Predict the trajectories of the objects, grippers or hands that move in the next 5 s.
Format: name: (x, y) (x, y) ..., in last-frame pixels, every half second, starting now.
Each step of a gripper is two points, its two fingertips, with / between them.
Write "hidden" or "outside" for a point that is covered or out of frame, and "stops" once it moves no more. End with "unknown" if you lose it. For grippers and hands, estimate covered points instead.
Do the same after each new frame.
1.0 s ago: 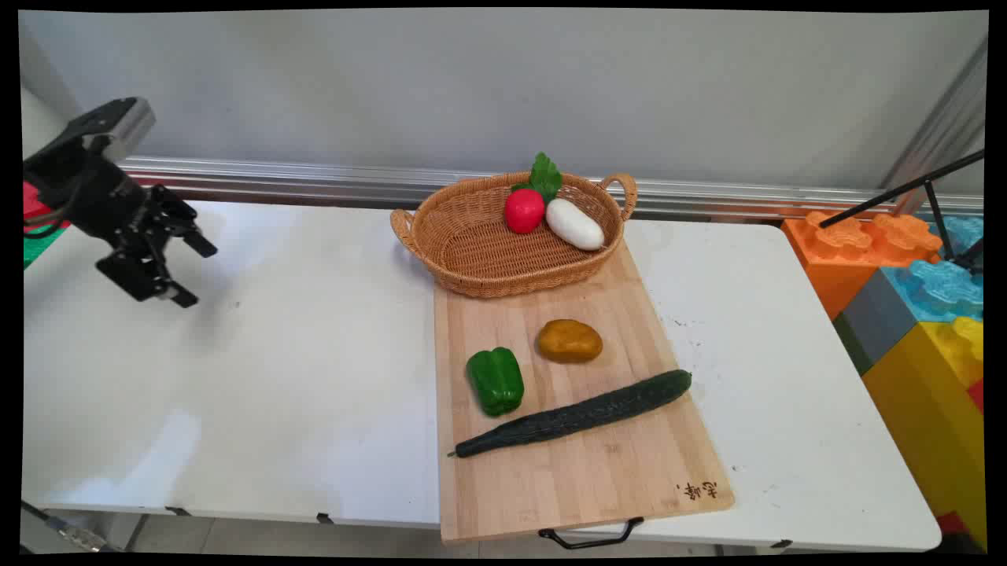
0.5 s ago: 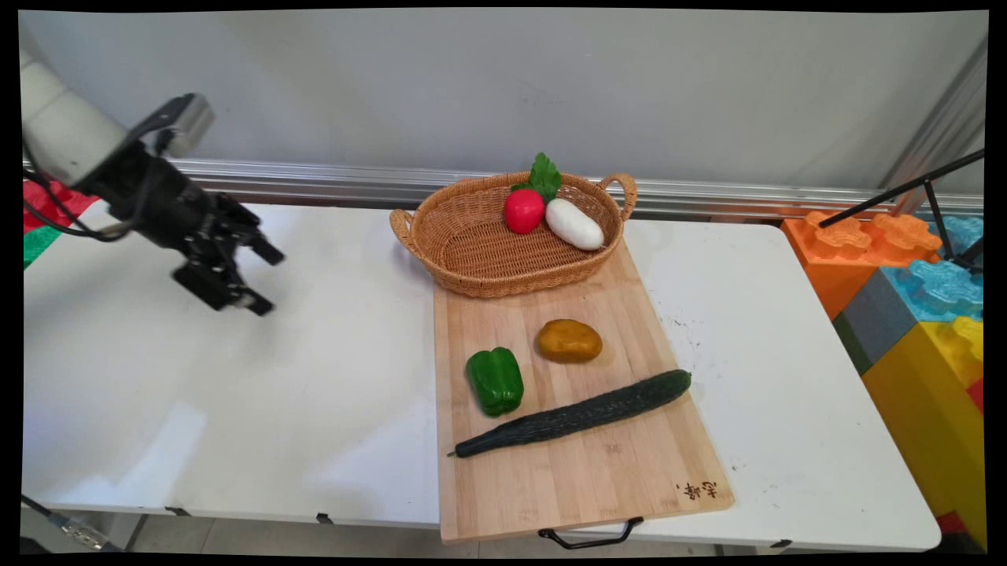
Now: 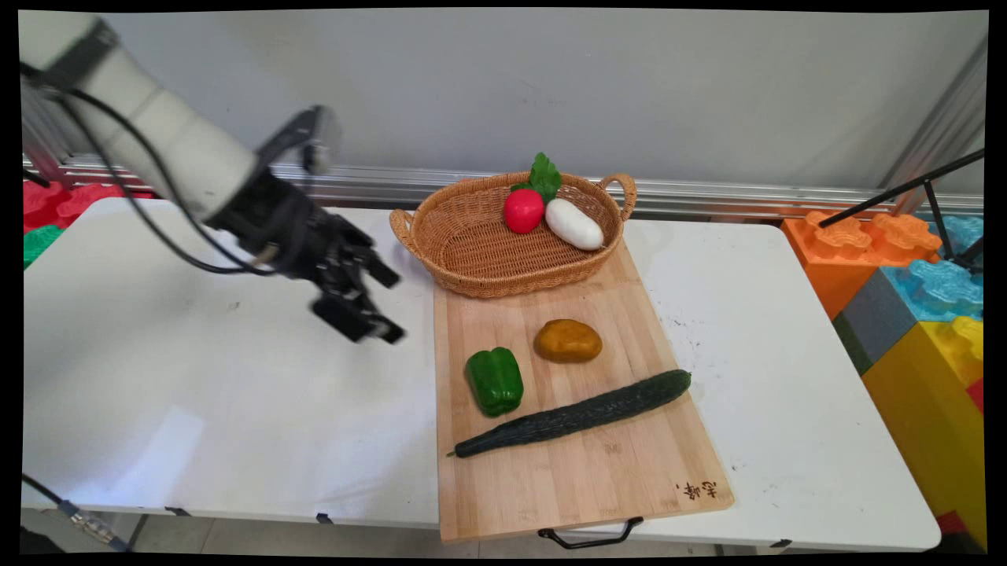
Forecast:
long dark green cucumber: (574, 415) (574, 415) (574, 415) (574, 415) (577, 413) (581, 410) (584, 407) (600, 357) (574, 246) (529, 201) (526, 217)
black robot gripper: (395, 281)/(398, 335) (493, 305)/(513, 363) (548, 347)/(570, 402) (562, 374)/(584, 429) (571, 382)/(589, 428) (579, 389)/(593, 426) (587, 396)/(596, 423) (603, 346)/(612, 371) (574, 236)/(581, 261) (527, 191)/(532, 215) (523, 208)/(528, 230)

